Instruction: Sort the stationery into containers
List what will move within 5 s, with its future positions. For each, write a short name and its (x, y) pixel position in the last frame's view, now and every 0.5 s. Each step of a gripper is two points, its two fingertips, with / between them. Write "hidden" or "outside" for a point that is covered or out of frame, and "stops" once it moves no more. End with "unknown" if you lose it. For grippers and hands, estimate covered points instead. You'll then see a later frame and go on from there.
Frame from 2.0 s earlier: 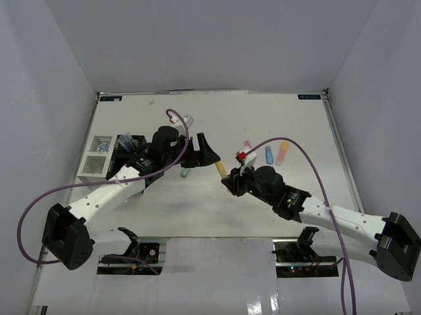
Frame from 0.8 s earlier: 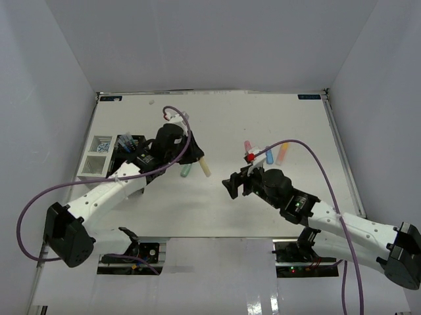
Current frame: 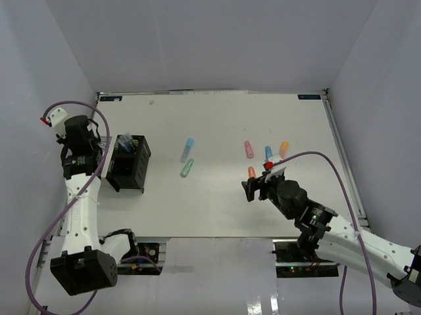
orange-capped highlighter: (282, 153) (282, 153) (282, 153) (282, 153) hidden (282, 153) (282, 153) (282, 153) hidden (234, 162) (216, 156)
robot's left gripper: (79, 140)/(83, 137) (80, 155)/(84, 152) (80, 162)/(90, 150) (104, 138)/(123, 126) (175, 154)/(192, 156) (173, 160)/(191, 162) (174, 160)/(191, 163) (174, 161)/(191, 163) (197, 155)/(213, 155) (221, 154)/(237, 154) (234, 154)/(238, 154)
robot's right gripper: (242, 182)/(262, 172) (245, 181)/(265, 173) (248, 180)/(268, 173) (268, 167)/(289, 168) (271, 149)/(292, 154) (272, 150)/(290, 155) (275, 152)/(291, 157) (282, 156)/(288, 158) (255, 156)/(260, 154) (231, 164)/(236, 160) (232, 167)/(238, 162)

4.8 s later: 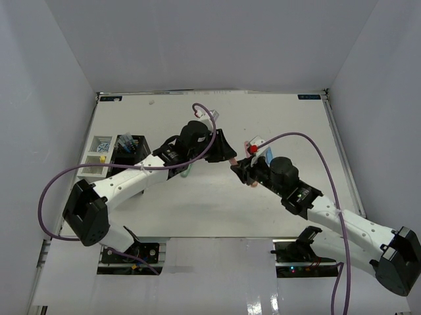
orange-capped highlighter: (232, 161) (188, 148) (152, 138) hidden hidden hidden hidden (100, 165) (100, 165) hidden hidden
light blue highlighter: hidden hidden (187, 150) (187, 150) (187, 150) (187, 150) (187, 150) (187, 150) (187, 150) (183, 139) hidden
robot's left gripper: (231, 154)/(236, 154) (228, 152)/(232, 151) (131, 129)/(135, 127) (81, 153)/(84, 149) (75, 164)/(88, 149) (93, 130)/(113, 117) (177, 125)/(197, 126) (181, 144)/(196, 146) (184, 144)/(194, 146) (187, 140)/(191, 140) (118, 117)/(123, 114)
robot's right gripper: (231, 166)/(236, 162) (229, 170)/(246, 157) (238, 173)/(256, 162) (240, 175)/(258, 164) stops

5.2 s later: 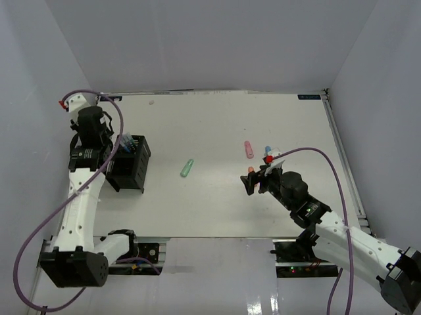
robot's left gripper: (92, 129)/(98, 126) (68, 140)/(73, 135) (72, 147)/(77, 143) (71, 155)/(84, 141) (110, 122)/(132, 114) (183, 149)/(202, 153) (182, 161)/(197, 165) (184, 164)/(193, 166) (186, 158)/(191, 159) (137, 135)/(142, 133) (114, 152)/(119, 150)

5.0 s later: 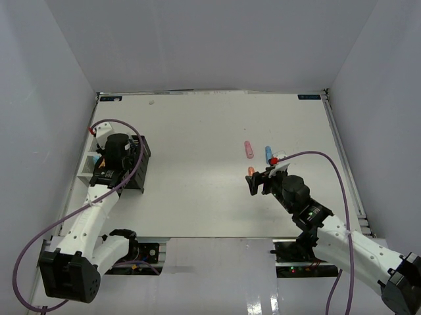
orange mini cutter: (253, 177) (253, 177) (253, 177) (252, 176) (241, 174) (234, 173) (231, 173) (232, 173) (231, 173) (177, 147) hidden
robot's left gripper: (114, 152)/(119, 150) (107, 154)/(123, 144) (136, 144)/(156, 139) (165, 155)/(181, 154) (189, 168)/(203, 168) (208, 167)/(222, 165) (223, 168)/(236, 166) (232, 169)/(235, 169) (231, 166)/(233, 166) (173, 140)/(176, 140) (123, 143)/(126, 142)
robot's right gripper: (246, 176)/(266, 168) (244, 181)/(263, 173) (244, 182)/(264, 176) (247, 182)/(262, 179) (249, 184)/(254, 182) (231, 177)/(236, 173) (230, 179)/(235, 175) (230, 178)/(235, 174) (226, 182)/(243, 170) (233, 181)/(250, 171) (236, 182)/(255, 173)

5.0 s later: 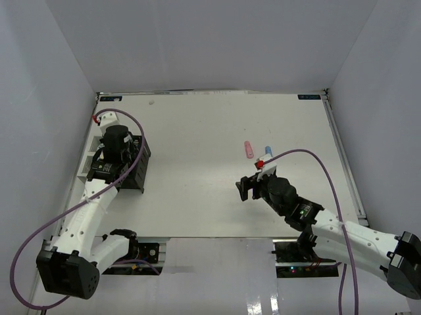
blue mini cutter: (269, 155) (269, 155) (269, 155) hidden hidden hidden (237, 165) (235, 167) (234, 168) (231, 169) (184, 152)
robot's left gripper: (123, 143)/(126, 142) (116, 156)/(126, 152) (124, 156)/(145, 149) (148, 153)/(166, 152) (152, 154)/(169, 153) (163, 156)/(178, 155) (199, 164)/(213, 163) (223, 161)/(238, 160) (233, 164)/(240, 164) (232, 162)/(235, 162) (188, 143)/(191, 143)
robot's right gripper: (236, 182)/(255, 173) (249, 177)/(269, 171) (264, 165)/(285, 164) (260, 161)/(279, 159) (262, 157)/(273, 157) (269, 164)/(275, 164) (245, 169)/(250, 166) (234, 172)/(238, 169) (232, 173)/(237, 169) (228, 177)/(242, 166) (233, 176)/(250, 166)

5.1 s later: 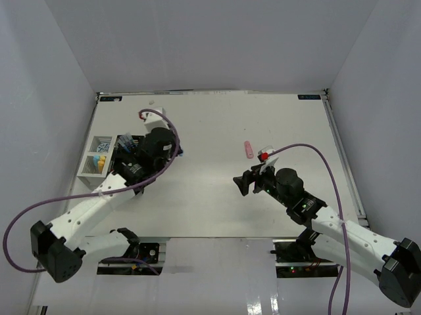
blue mini cutter: (178, 150) hidden hidden hidden hidden hidden hidden hidden (122, 172) stops
pink mini cutter: (249, 150) (249, 150) (249, 150) (249, 150) (249, 150) (249, 150) (247, 152) (234, 160) (231, 164) hidden (229, 166)
robot's left gripper: (174, 139)/(177, 138) (114, 148)/(117, 146) (107, 157)/(127, 147) (143, 147)/(161, 144) (160, 155)/(175, 155) (162, 156)/(177, 157) (166, 158)/(180, 159) (189, 164)/(203, 163) (218, 157)/(234, 157) (229, 160)/(235, 160) (229, 159)/(231, 159)
robot's right gripper: (234, 177)/(250, 167) (236, 180)/(253, 170) (241, 180)/(259, 172) (244, 157)/(265, 153) (241, 149)/(257, 145) (242, 150)/(255, 148) (246, 153)/(251, 152) (233, 162)/(238, 160) (227, 165)/(231, 161) (227, 167)/(232, 163) (224, 170)/(239, 157)

